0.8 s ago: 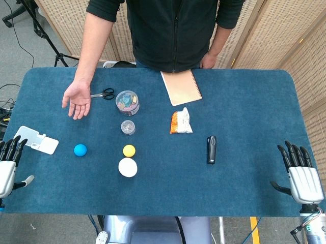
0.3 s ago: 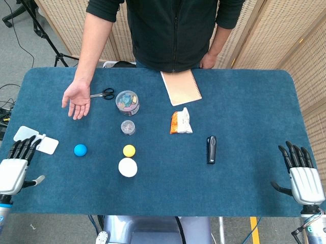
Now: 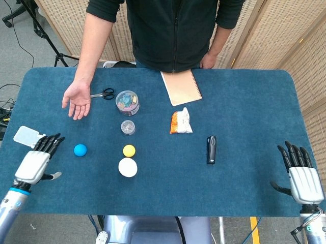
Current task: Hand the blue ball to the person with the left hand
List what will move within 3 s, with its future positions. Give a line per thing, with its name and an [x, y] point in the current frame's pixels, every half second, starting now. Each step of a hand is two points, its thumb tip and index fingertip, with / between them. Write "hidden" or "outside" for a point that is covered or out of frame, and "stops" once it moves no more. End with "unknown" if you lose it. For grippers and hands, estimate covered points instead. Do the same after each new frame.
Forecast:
blue ball: [80, 150] [80, 150] [80, 150] [77, 142] [72, 115] [71, 108] [74, 110]
left robot hand: [61, 173]/[65, 138] [74, 167]/[78, 138] [82, 161]/[85, 142] [83, 150]/[83, 139] [79, 122]/[78, 110] [78, 113]/[77, 104] [74, 119]/[58, 83]

